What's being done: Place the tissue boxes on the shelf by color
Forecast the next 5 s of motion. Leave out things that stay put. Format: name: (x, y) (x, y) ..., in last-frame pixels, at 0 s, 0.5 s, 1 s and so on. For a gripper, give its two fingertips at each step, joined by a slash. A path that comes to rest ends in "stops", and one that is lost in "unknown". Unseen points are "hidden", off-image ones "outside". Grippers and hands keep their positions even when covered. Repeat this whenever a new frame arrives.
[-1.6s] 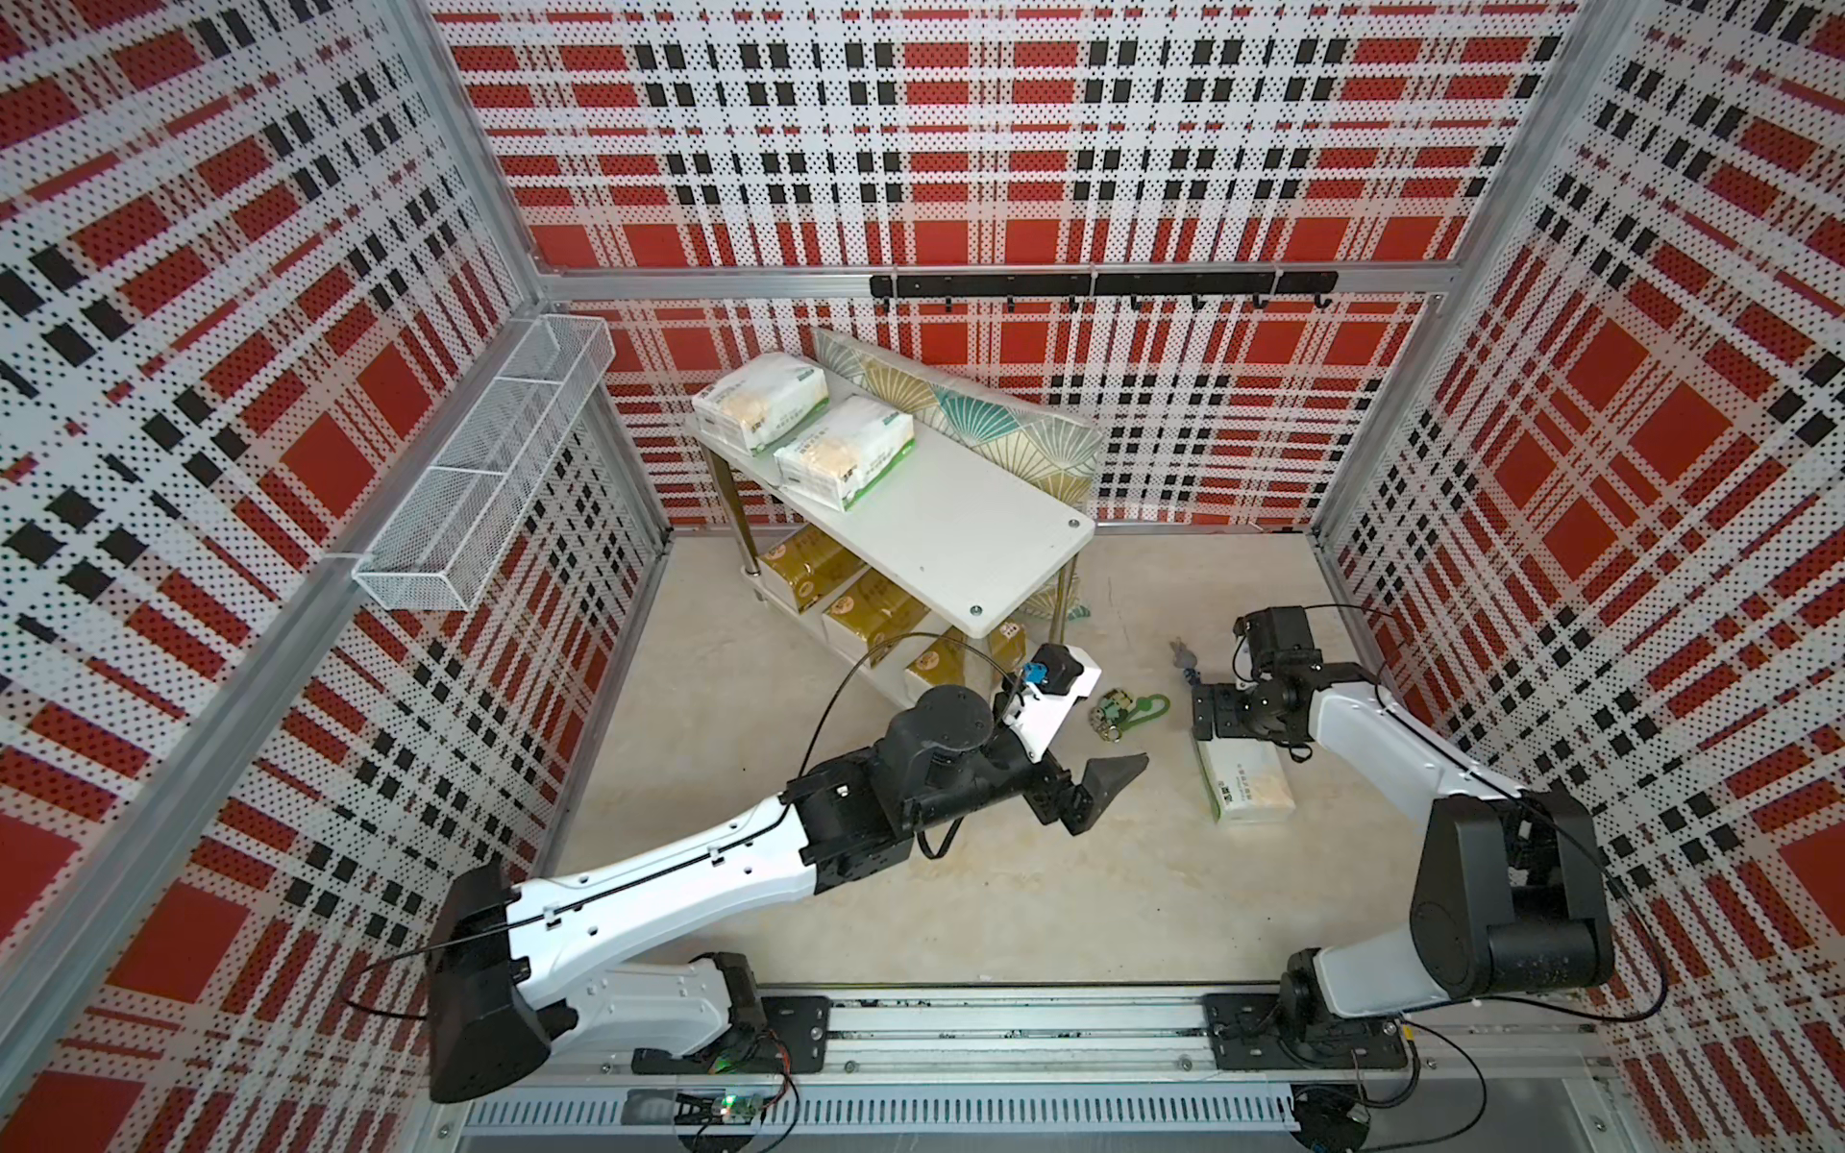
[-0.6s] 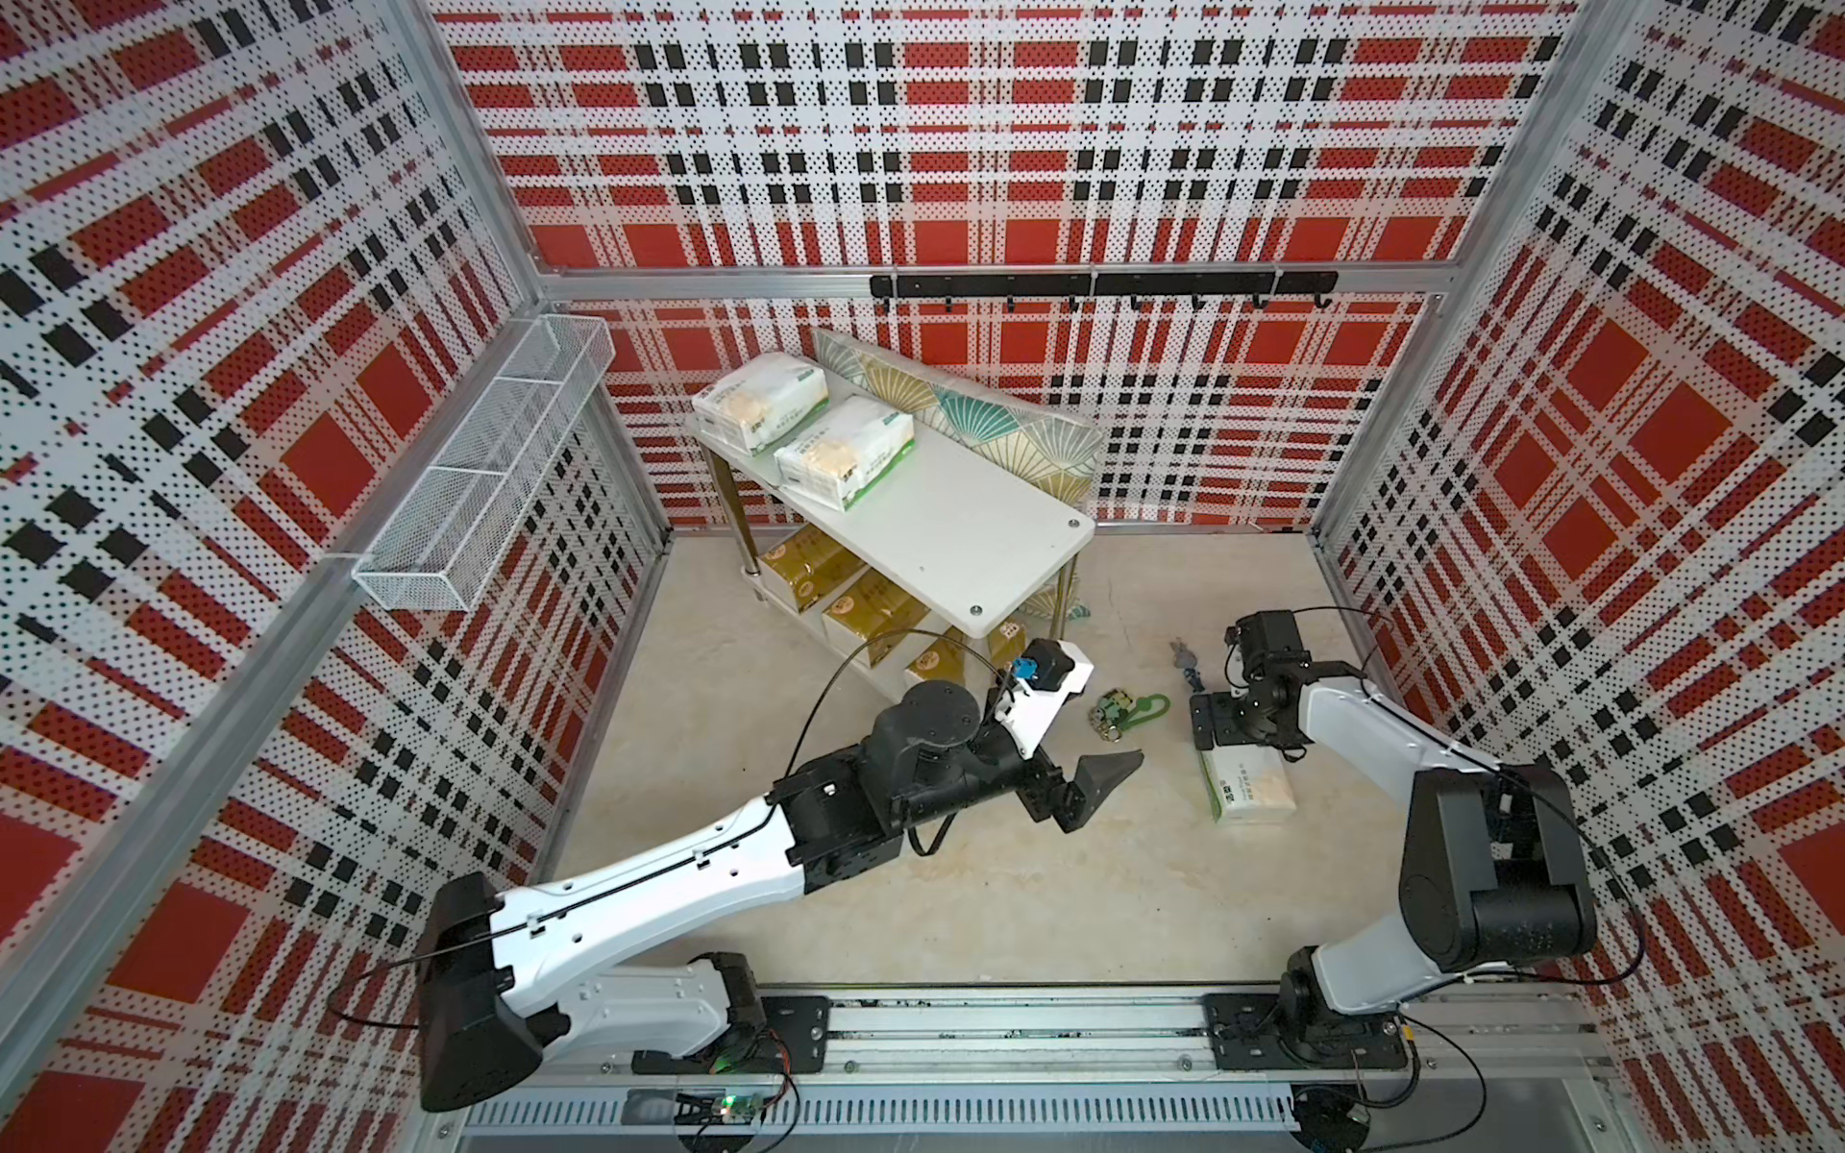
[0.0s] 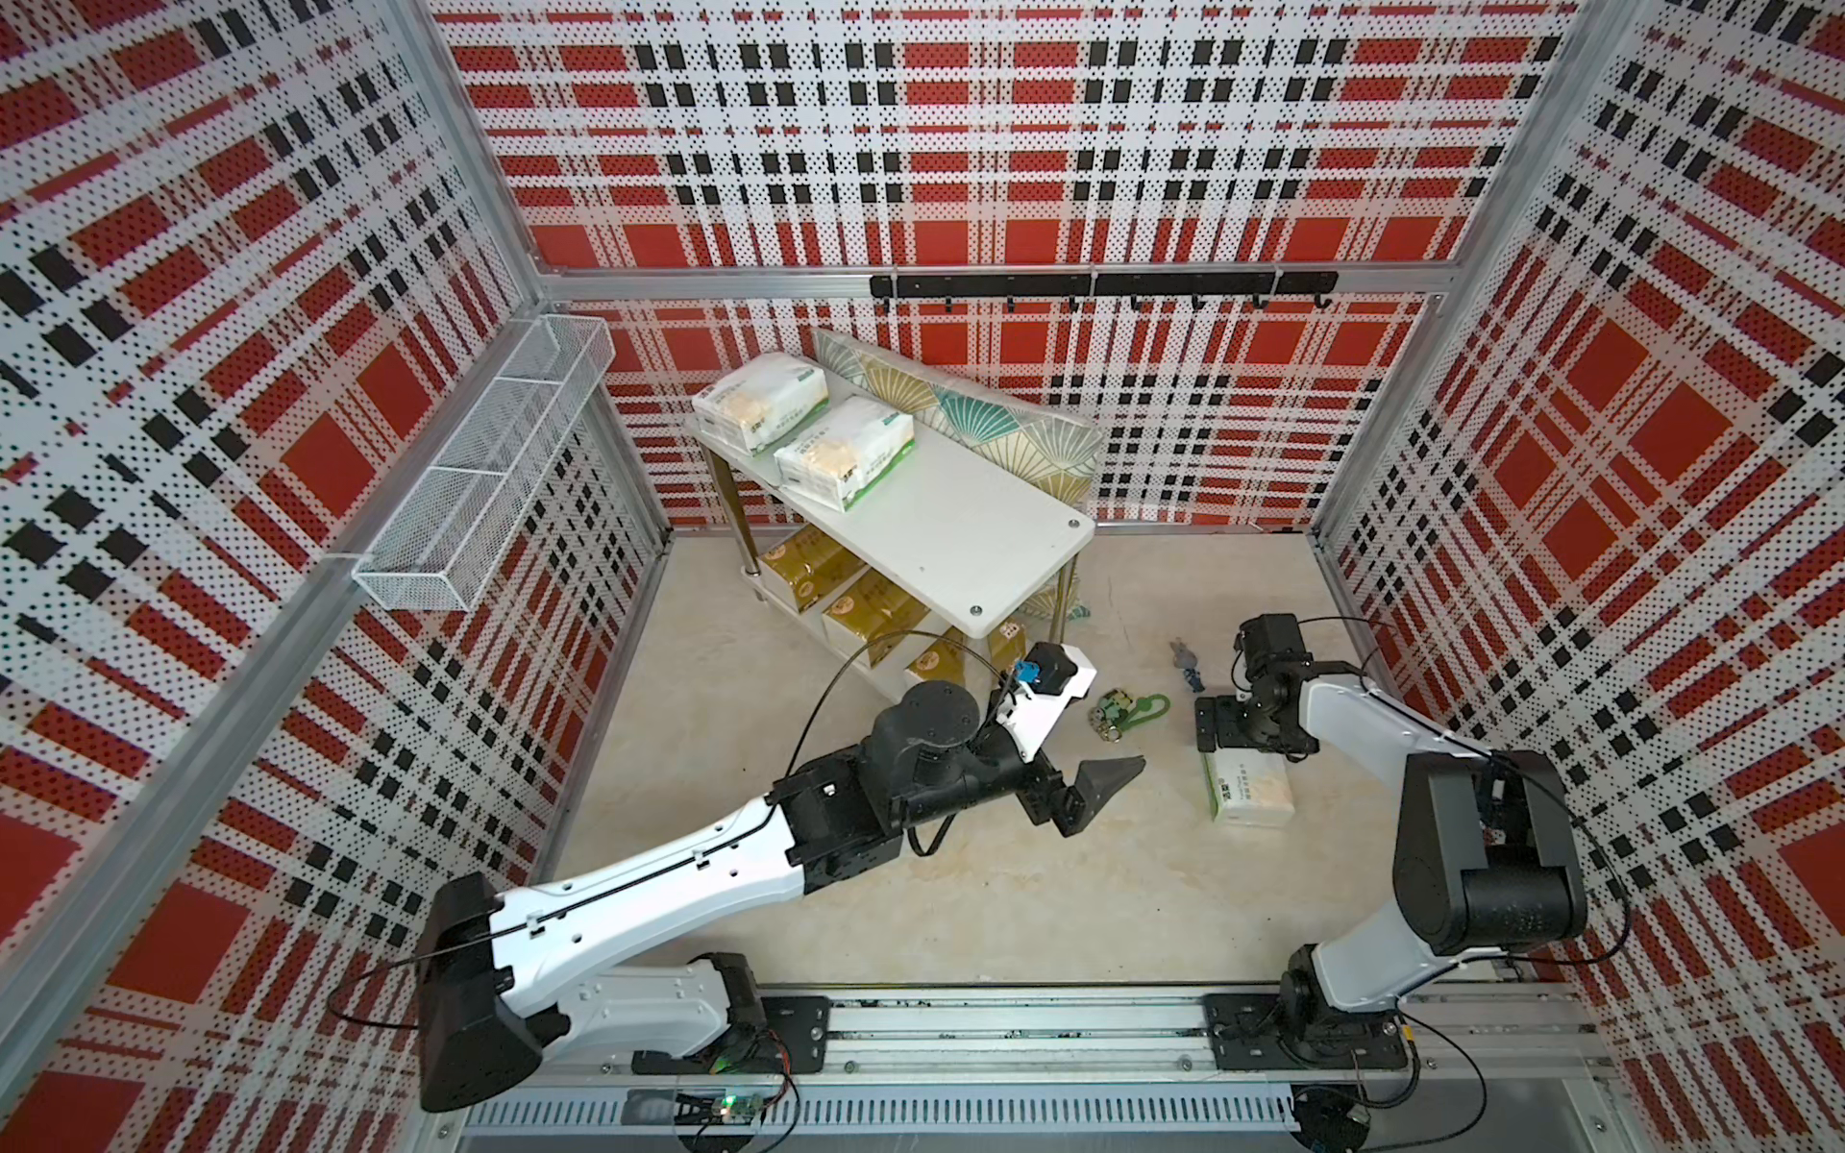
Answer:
white tissue pack: (1248, 781) (1245, 785) (1243, 790) (1226, 787) (1198, 779) stops
robot's left gripper: (1086, 693)/(1141, 765) (1090, 697)/(1145, 768) (1105, 740)/(1168, 813) (1130, 774)/(1187, 847) (1144, 777)/(1200, 849) (1151, 768)/(1210, 836) (1156, 771)/(1214, 840) (1155, 763)/(1214, 829) stops
robot's right gripper: (1206, 735)/(1278, 738) (1205, 743)/(1276, 755) (1222, 742)/(1280, 772) (1216, 737)/(1263, 779) (1194, 726)/(1236, 773) (1189, 730)/(1226, 781) (1189, 727)/(1226, 779) (1184, 720)/(1219, 771) (1181, 723)/(1217, 772) (1177, 723)/(1215, 773) (1176, 727)/(1228, 784)

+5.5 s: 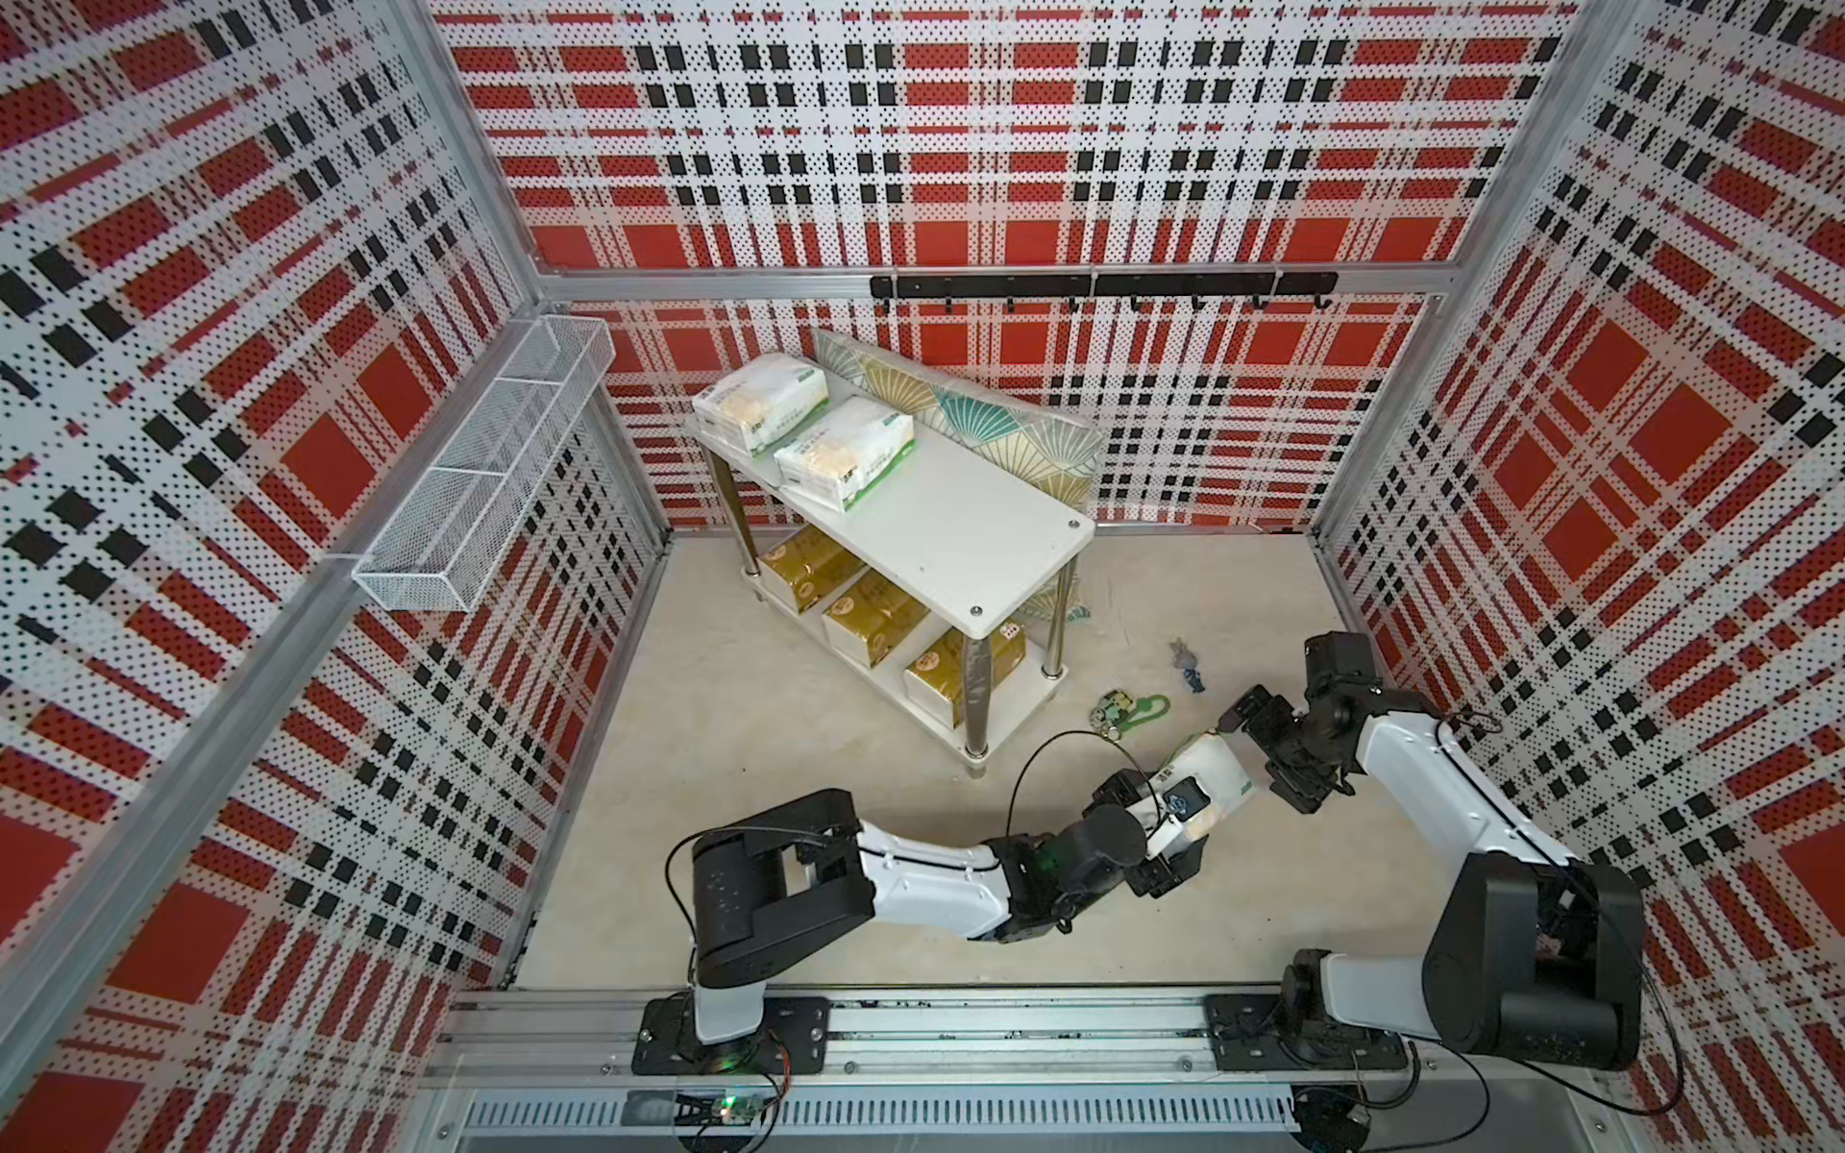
white tissue pack: (1205, 784) (1166, 699) (1126, 615) (1087, 530) (983, 482) (972, 491) (974, 503) (970, 504) stops
robot's left gripper: (1158, 774)/(1203, 832) (1154, 731)/(1207, 790) (1123, 641)/(1188, 694) (1035, 548)/(1104, 584) (922, 491)/(986, 513) (928, 505)/(987, 529) (929, 509)/(990, 536) (915, 509)/(983, 540) stops
robot's right gripper: (1222, 727)/(1273, 786) (1245, 726)/(1295, 785) (1245, 724)/(1297, 781) (1243, 723)/(1297, 778) (1223, 704)/(1278, 754) (1220, 700)/(1276, 749) (1219, 698)/(1273, 747) stops

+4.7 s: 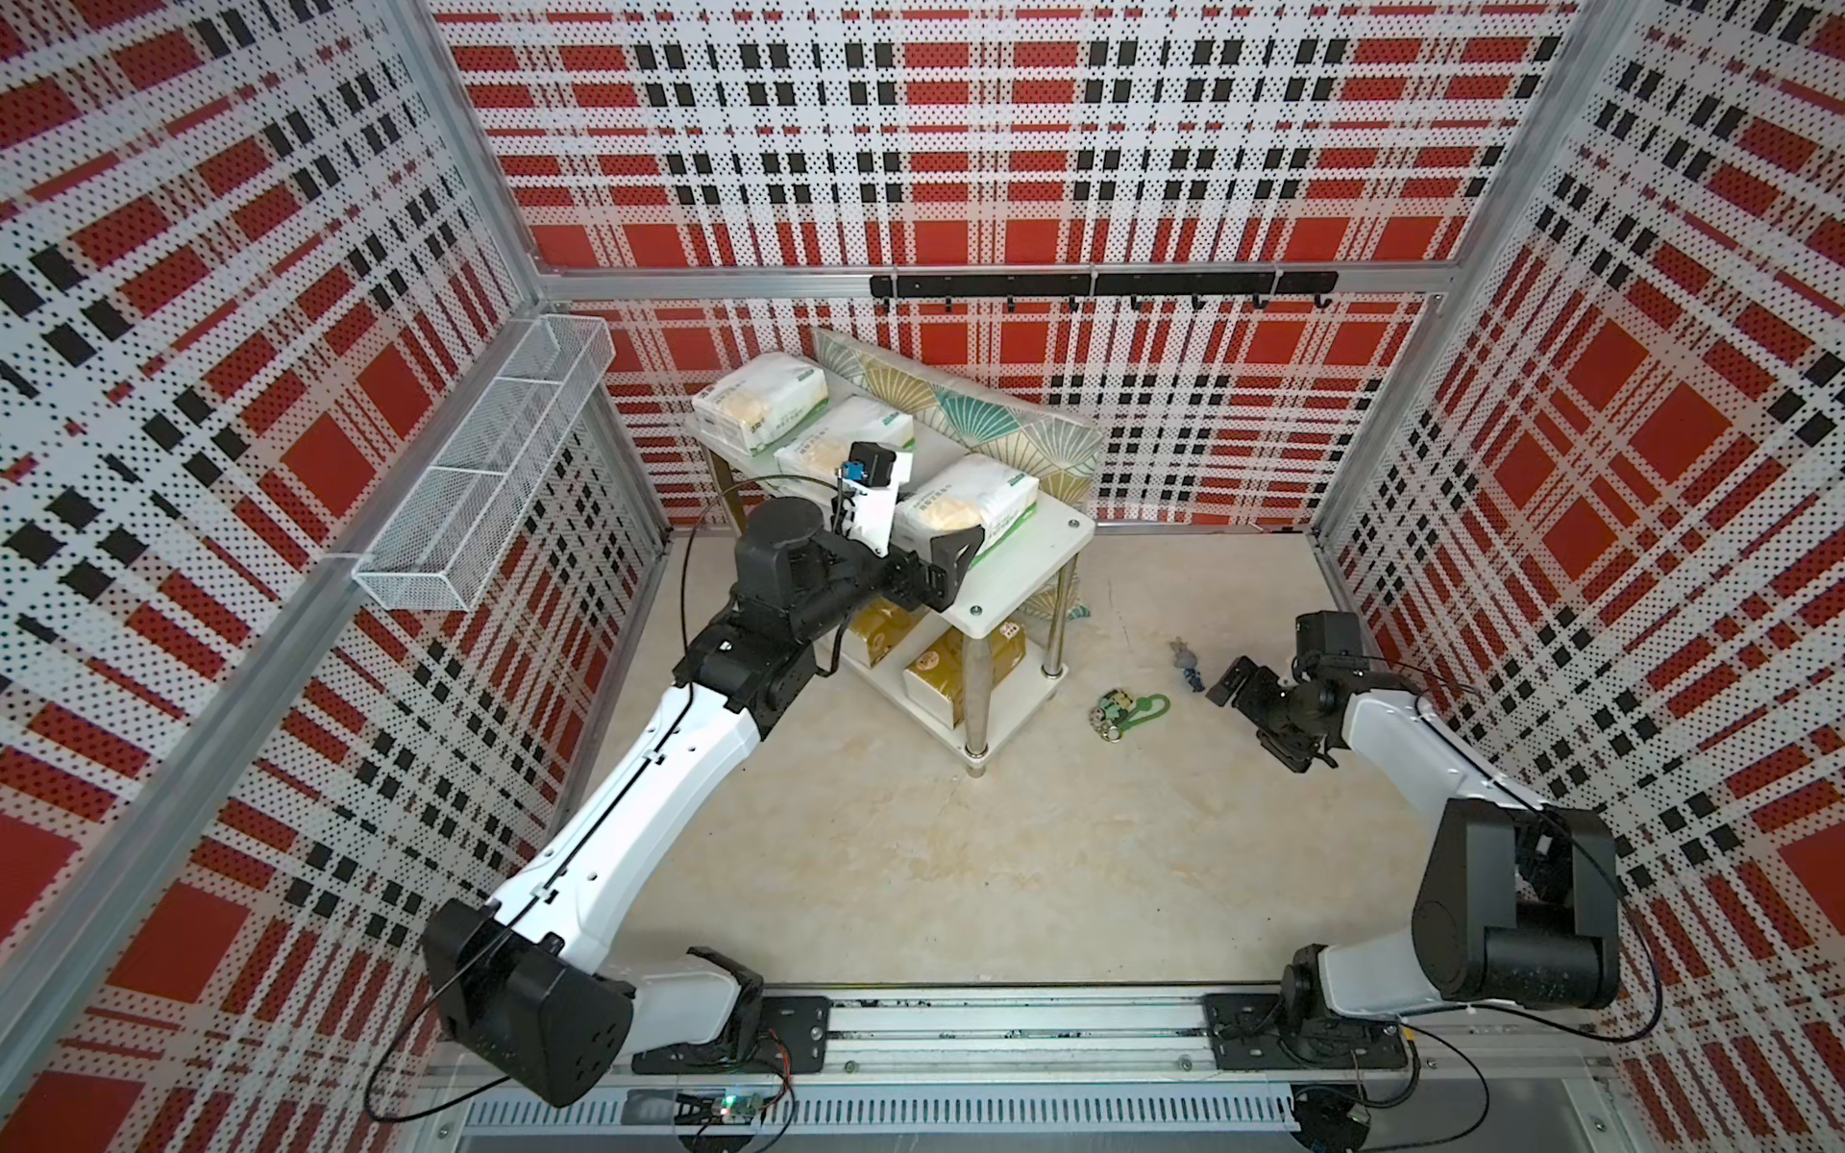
robot's left gripper: (913, 499)/(982, 535) (907, 497)/(976, 534) (893, 474)/(965, 509) (757, 446)/(836, 461) (715, 483)/(779, 484) (729, 491)/(787, 490) (731, 483)/(787, 481) (729, 480)/(785, 478) (732, 482)/(787, 479) (712, 484)/(774, 480) (683, 639)/(750, 618)
robot's right gripper: (1209, 694)/(1262, 741) (1208, 696)/(1262, 743) (1208, 695)/(1262, 743) (1208, 694)/(1262, 742) (1208, 694)/(1262, 742) (1208, 694)/(1261, 742) (1208, 694)/(1261, 742) (1208, 695)/(1261, 743) (1208, 698)/(1261, 745) (1208, 698)/(1262, 744) (1237, 655)/(1304, 684)

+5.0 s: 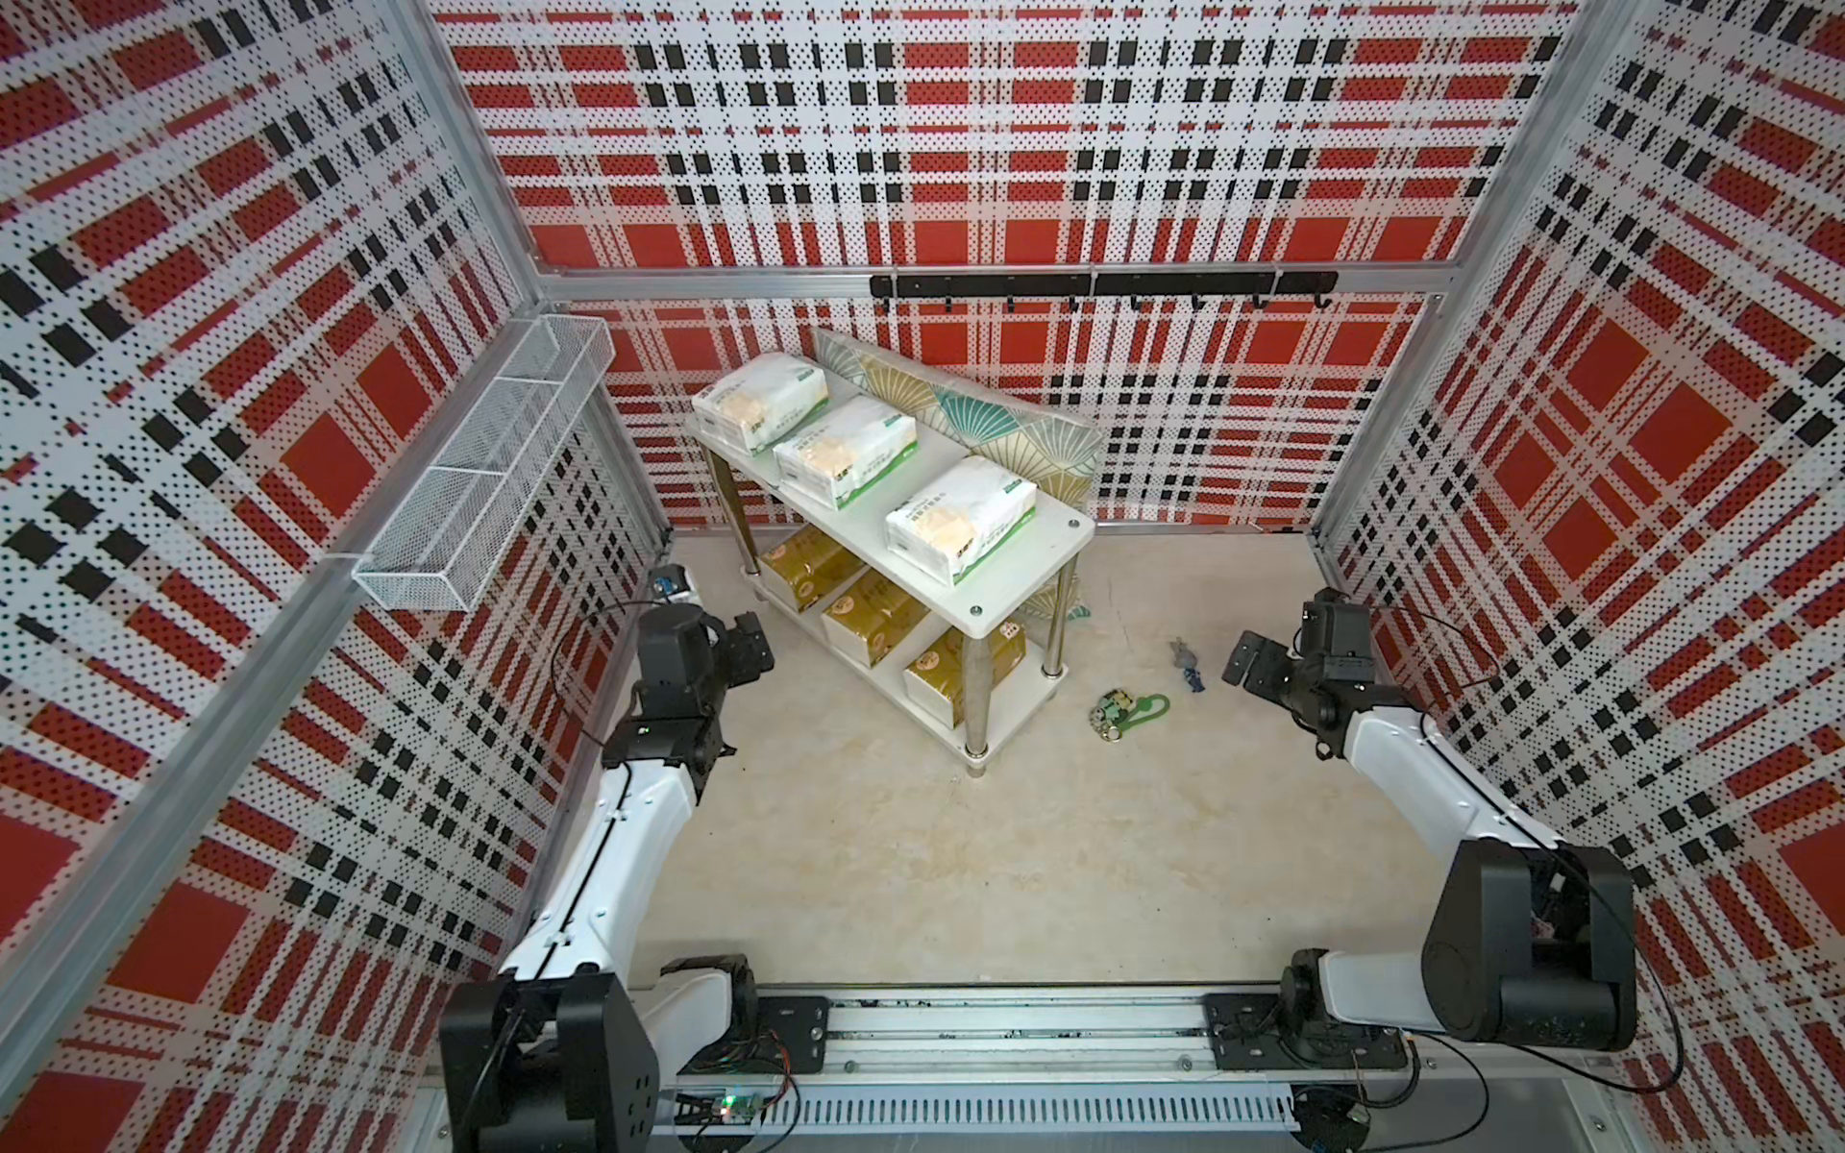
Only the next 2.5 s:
robot's left gripper: (683, 638)/(750, 618) (667, 672)/(740, 642) (703, 689)/(777, 671) stops
robot's right gripper: (1237, 655)/(1304, 684) (1245, 678)/(1317, 696) (1201, 679)/(1274, 682) stops

